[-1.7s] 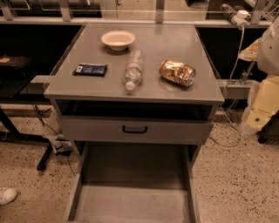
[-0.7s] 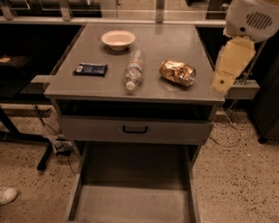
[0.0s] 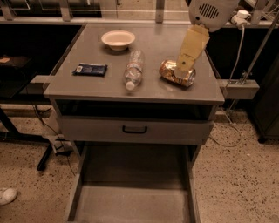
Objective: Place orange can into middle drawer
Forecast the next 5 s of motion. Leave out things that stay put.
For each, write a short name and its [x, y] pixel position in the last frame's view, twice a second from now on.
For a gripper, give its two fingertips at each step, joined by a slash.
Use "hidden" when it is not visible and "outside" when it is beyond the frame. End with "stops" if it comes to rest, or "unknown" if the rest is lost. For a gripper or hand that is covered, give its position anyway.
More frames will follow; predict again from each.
robot gripper: [179, 76]/[194, 24] [175, 72]/[191, 26] [171, 70]/[189, 29] [168, 72]/[186, 33] [166, 77]/[183, 40] [166, 81]/[182, 46] [168, 86]/[184, 51] [171, 88]/[184, 57] [175, 84]/[181, 65] [176, 83]/[182, 65] [178, 84]/[184, 66]

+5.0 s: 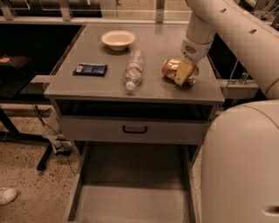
orange can: [180, 72] [189, 79] [199, 86] [207, 95] [215, 106] [219, 118] [215, 131] [206, 147] [187, 177] [183, 181] [174, 184]
robot gripper: [178, 84]/[184, 66] [186, 92]/[193, 74] [194, 100]/[202, 81] [202, 109]/[211, 90] [208, 121]/[219, 101] [212, 133]/[223, 113] [208, 146]/[219, 125] [201, 164]/[211, 142] [184, 194]/[193, 171] [179, 198]/[190, 175] [168, 198]/[180, 179]

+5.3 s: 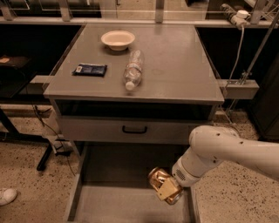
orange can: [166, 186] [160, 192] [155, 198] [149, 205] [143, 209] [138, 206] [136, 204] [136, 205] [136, 206] [135, 206] [129, 208]
robot gripper: [159, 198]/[172, 181] [154, 204]/[167, 188] [148, 210]/[162, 194] [142, 216]/[156, 200] [135, 220]/[150, 204] [130, 215]/[145, 202] [127, 211]/[143, 200] [128, 212]/[144, 202] [129, 213]/[144, 202] [127, 213]/[143, 202] [121, 211]/[140, 203]

